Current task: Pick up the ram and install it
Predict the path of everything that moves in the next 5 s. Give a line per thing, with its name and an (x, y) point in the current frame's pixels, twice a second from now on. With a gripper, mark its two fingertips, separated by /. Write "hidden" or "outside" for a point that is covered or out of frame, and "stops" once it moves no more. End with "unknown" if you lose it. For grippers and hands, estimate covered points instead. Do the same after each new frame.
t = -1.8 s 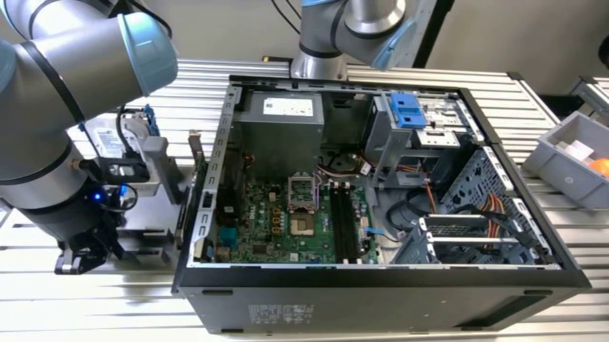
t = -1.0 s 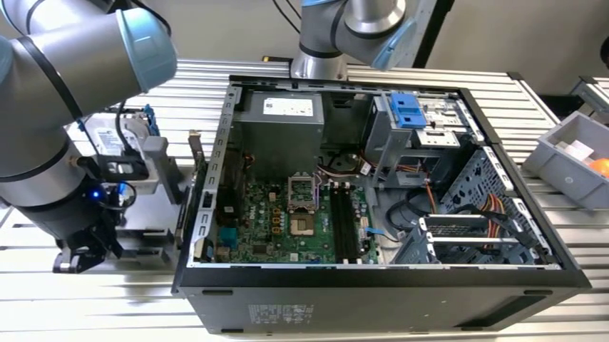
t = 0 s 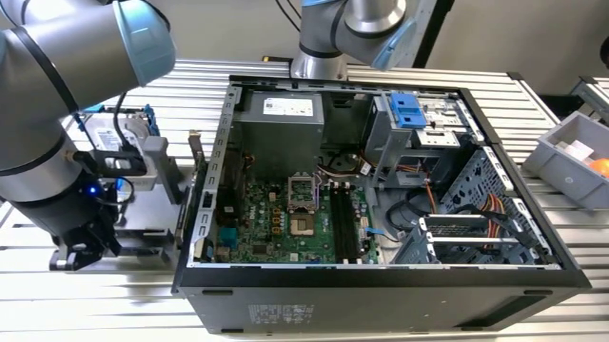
gray RAM stick: (112, 252) (111, 251) (110, 249) (109, 248) (108, 247) (108, 246) (107, 245) (106, 243) (105, 242) stops
gripper: (112, 253)/(112, 253) (110, 252)/(110, 252) (110, 251)/(110, 251) (108, 250)/(108, 250) (107, 248)/(107, 248) (106, 247)/(106, 247) (105, 246)/(105, 246) (105, 245)/(105, 245) (104, 244)/(104, 244) stops

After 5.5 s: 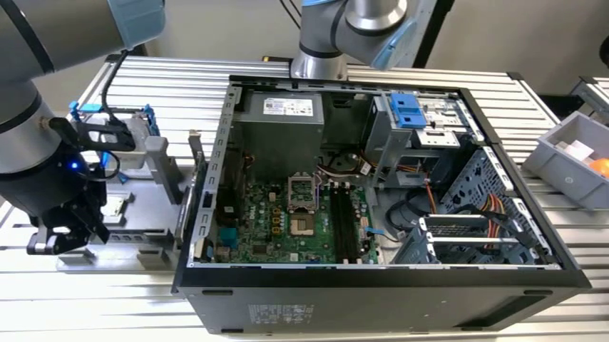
gray RAM stick: (102, 237) (101, 236) (100, 235) (99, 234) (98, 233) (97, 231) (95, 229) (94, 228) (92, 226) stops
gripper: (100, 240)/(100, 240) (98, 238)/(98, 238) (97, 237)/(97, 237) (96, 235)/(96, 235) (95, 234)/(95, 234) (93, 232)/(93, 232) (92, 231)/(92, 231) (91, 229)/(91, 229) (89, 228)/(89, 228) stops

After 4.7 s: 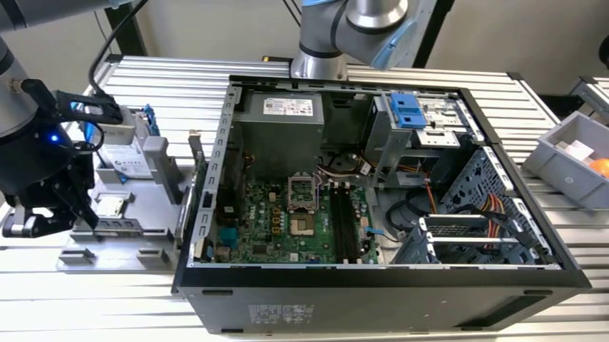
gray RAM stick: (90, 224) (89, 222) (88, 220) (87, 218) (86, 216) (84, 214) (83, 212) (81, 210) (80, 208) (78, 206) (77, 204)
gripper: (88, 226)/(88, 226) (87, 223)/(87, 223) (86, 221)/(86, 221) (84, 219)/(84, 219) (82, 217)/(82, 217) (80, 215)/(80, 215) (79, 213)/(79, 213) (77, 211)/(77, 211) (76, 209)/(76, 209) (74, 208)/(74, 208) (72, 206)/(72, 206)

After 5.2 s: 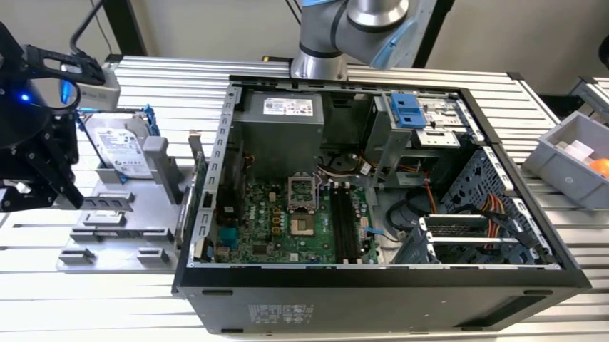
gray RAM stick: (76, 203) (75, 202) (74, 199) (72, 197) (70, 195) (68, 192) (67, 190) (65, 188) (63, 185) (61, 182) (59, 179)
gripper: (72, 205)/(72, 205) (70, 203)/(70, 203) (68, 201)/(68, 201) (66, 199)/(66, 199) (64, 196)/(64, 196) (62, 194)/(62, 194) (61, 191)/(61, 191) (59, 189)/(59, 189) (58, 186)/(58, 186) (55, 184)/(55, 184) (53, 181)/(53, 181)

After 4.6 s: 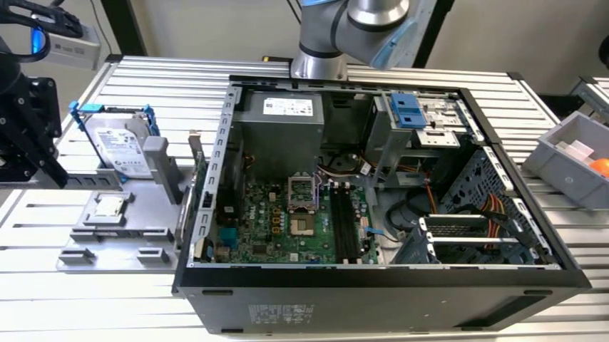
gray RAM stick: (61, 181) (59, 179) (58, 177) (57, 176) (57, 176) (57, 176) (62, 176) (67, 176) (73, 176) (78, 176) (84, 176)
gripper: (55, 183)/(55, 183) (53, 181)/(53, 181) (51, 178)/(51, 178) (51, 178)/(51, 178) (50, 178)/(50, 178) (52, 178)/(52, 178) (57, 178)/(57, 178) (64, 178)/(64, 178) (71, 178)/(71, 178) (76, 178)/(76, 178) (82, 178)/(82, 178)

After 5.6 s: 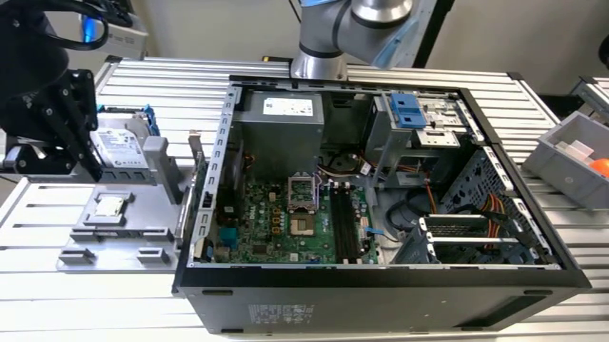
gray RAM stick: (92, 176) (96, 176) (101, 176) (105, 176) (109, 176) (113, 176) (118, 176) (122, 176) (128, 176) (135, 176) (141, 176)
gripper: (91, 178)/(91, 178) (99, 178)/(99, 178) (103, 178)/(103, 178) (103, 177)/(103, 177) (107, 177)/(107, 177) (112, 177)/(112, 177) (117, 177)/(117, 177) (123, 177)/(123, 177) (129, 177)/(129, 177) (136, 177)/(136, 177) (143, 177)/(143, 177)

